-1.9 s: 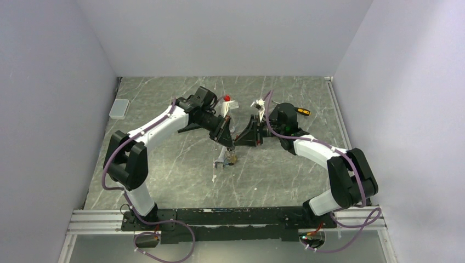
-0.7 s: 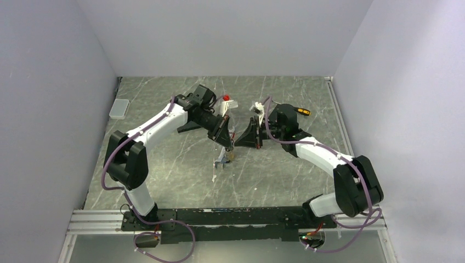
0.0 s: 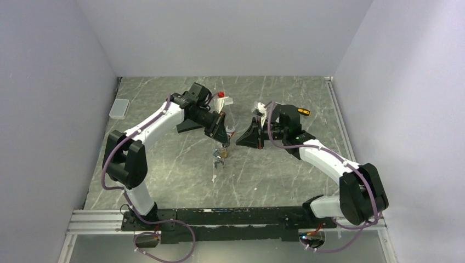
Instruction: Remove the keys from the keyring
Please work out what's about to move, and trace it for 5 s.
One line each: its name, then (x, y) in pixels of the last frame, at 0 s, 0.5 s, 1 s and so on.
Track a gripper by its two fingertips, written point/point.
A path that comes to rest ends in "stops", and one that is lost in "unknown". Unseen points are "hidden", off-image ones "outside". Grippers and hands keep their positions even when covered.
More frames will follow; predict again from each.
metal keyring holder with red handle and keys: (226, 144) (229, 149) (232, 154) (233, 154) (227, 150) (225, 152) (222, 155) (222, 157) (225, 153) (228, 151) (231, 152)
small key with black tag: (225, 146) (226, 149) (227, 151) (225, 153) (219, 151) (217, 151) (217, 152) (217, 152) (215, 148) stops
robot's left gripper: (230, 144)/(230, 144) (232, 148)/(232, 148) (232, 150)/(232, 150) (230, 152)/(230, 152) (222, 148)/(222, 148) (221, 152)/(221, 152) (222, 152)/(222, 152) (222, 152)/(222, 152) (220, 149)/(220, 149) stops
robot's right gripper: (236, 143)/(236, 142) (232, 145)/(233, 140) (231, 145)/(231, 142) (232, 147)/(233, 141) (232, 142)/(234, 136) (225, 148)/(227, 141) (222, 151)/(224, 144) (222, 149)/(224, 143) (225, 144)/(225, 143) stops

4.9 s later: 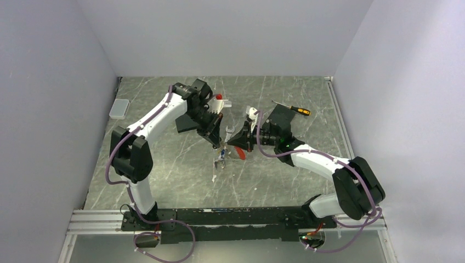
metal keyring holder with red handle and keys: (231, 152) (231, 152) (230, 150) (230, 149) (230, 149) (230, 148) (232, 146) (244, 145) (250, 153) (250, 161) (249, 163)
small key with black tag: (217, 147) (218, 149) (211, 144) (189, 141) (168, 158) (164, 163) (169, 165) stops
robot's left gripper: (219, 146)/(219, 146) (222, 148)/(222, 148) (220, 150)/(220, 150) (194, 135)/(194, 135) (170, 161)/(170, 161) (167, 163)/(167, 163) (163, 159)/(172, 165) (164, 151)/(177, 159) (166, 150)/(180, 157) (168, 145)/(182, 152) (163, 121)/(180, 126)
robot's right gripper: (228, 142)/(228, 142) (229, 141)/(229, 141) (230, 140)/(230, 140) (231, 140)/(231, 140) (231, 140)/(231, 140) (232, 140)/(232, 140) (234, 138)/(234, 138) (246, 137)/(247, 137) (249, 140)/(249, 140) (243, 137)/(247, 134) (276, 117)/(290, 111)

